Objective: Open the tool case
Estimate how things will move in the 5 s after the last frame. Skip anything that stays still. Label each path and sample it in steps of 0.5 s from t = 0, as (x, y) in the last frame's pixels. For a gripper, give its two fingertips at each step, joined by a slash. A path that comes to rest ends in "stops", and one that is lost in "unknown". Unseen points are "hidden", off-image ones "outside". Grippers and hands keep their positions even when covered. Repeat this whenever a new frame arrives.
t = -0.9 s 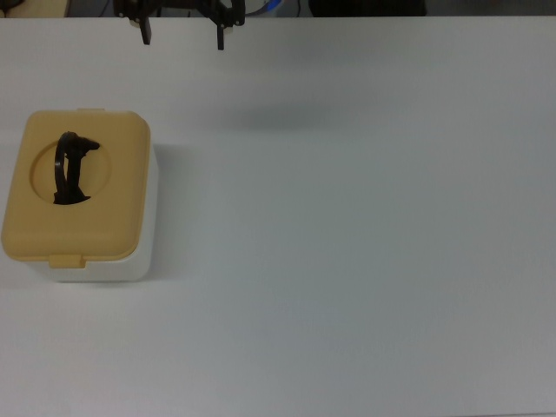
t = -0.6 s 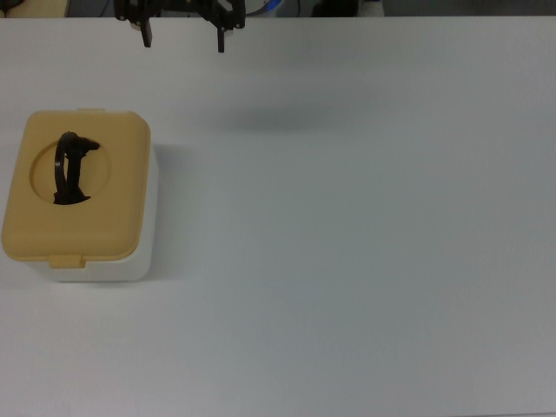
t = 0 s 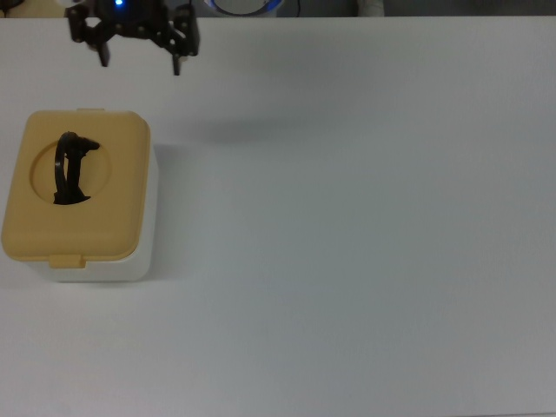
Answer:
yellow case lid with black handle: (76, 185) (76, 185) (76, 185) (76, 185) (77, 185) (77, 181) (129, 172) (235, 160) (285, 183) (309, 200) (316, 209)
gripper: (108, 63)/(174, 72) (34, 109)/(99, 113) (19, 156)/(83, 160) (41, 162)/(82, 165) (65, 157)/(72, 158) (57, 153)/(65, 154) (117, 146)/(125, 146) (227, 124)/(235, 124) (286, 158)/(293, 157) (304, 178)/(311, 177) (317, 187)/(323, 187)

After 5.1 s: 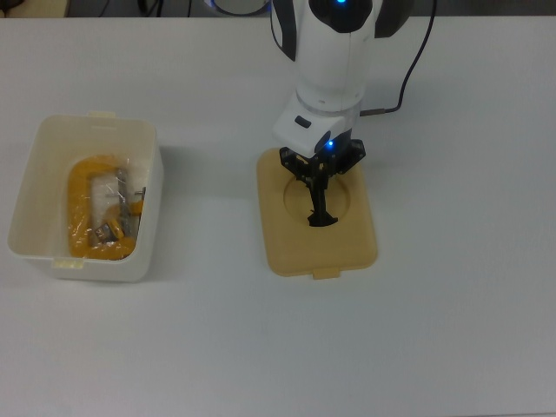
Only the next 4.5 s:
gripper: (317, 187)/(324, 187) (267, 171)/(307, 170) (171, 89)/(237, 93) (148, 67)/(216, 72) (134, 45)/(203, 48) (133, 44)/(202, 46) (132, 44)/(200, 45) (134, 44)/(203, 45) (135, 45)/(204, 45) (140, 45)/(209, 46)

